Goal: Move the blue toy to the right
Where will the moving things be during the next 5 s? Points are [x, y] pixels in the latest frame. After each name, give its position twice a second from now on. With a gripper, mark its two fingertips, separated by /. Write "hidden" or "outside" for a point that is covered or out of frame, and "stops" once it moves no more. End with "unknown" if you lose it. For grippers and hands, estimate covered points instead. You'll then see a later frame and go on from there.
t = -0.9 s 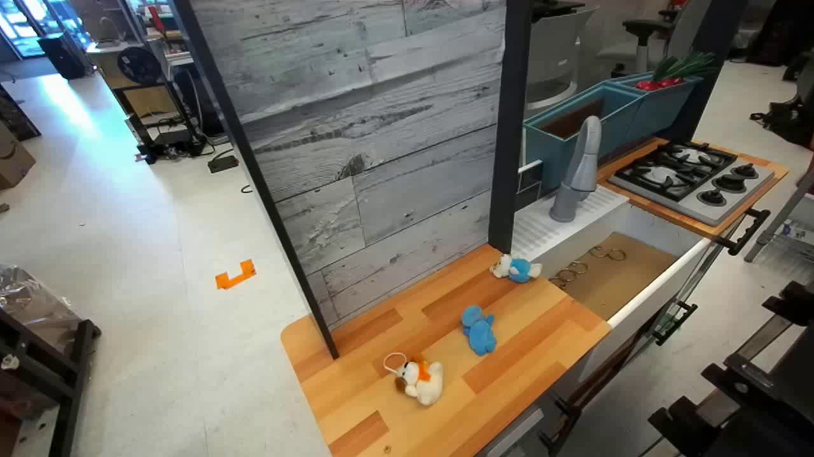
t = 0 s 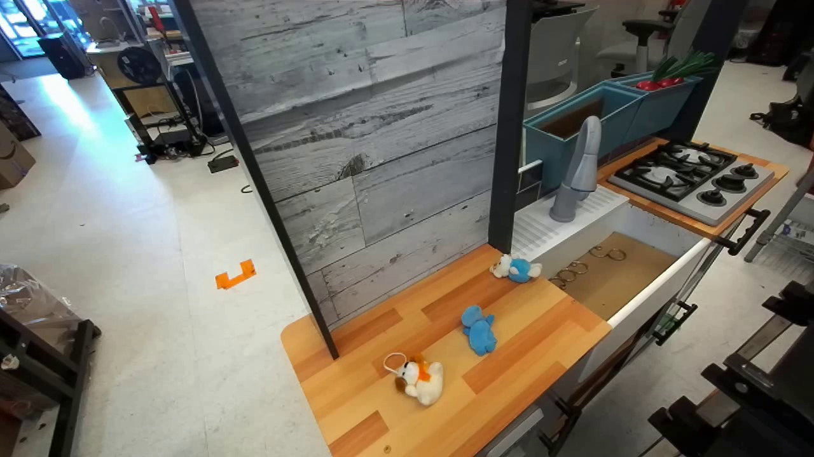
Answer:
blue plush toy: [480, 330] [480, 330] [480, 330] [480, 330] [480, 330] [480, 330] [480, 330] [477, 328] [466, 325] [462, 324] [486, 316]
gripper: outside outside [790, 5]/[731, 49] [615, 162]/[567, 202] [535, 234]/[494, 272] [503, 273]/[468, 313] [495, 306]/[463, 348] [488, 323]/[468, 351] [472, 332]/[468, 337] [460, 336]/[459, 338] [494, 322]/[493, 324]

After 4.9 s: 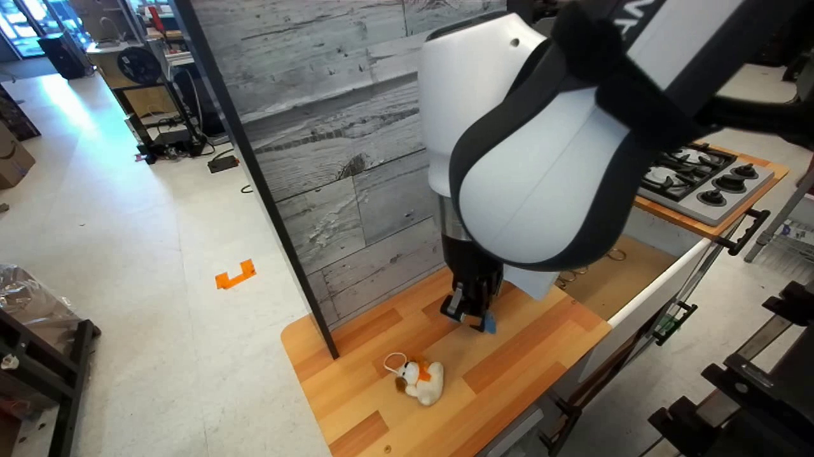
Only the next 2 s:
blue plush toy: [476, 317] [515, 311] [555, 305] stops
gripper: [480, 324]/[479, 326] [533, 322]/[531, 324] [559, 314]/[556, 317] [570, 298]/[548, 320] [578, 261]/[540, 300]

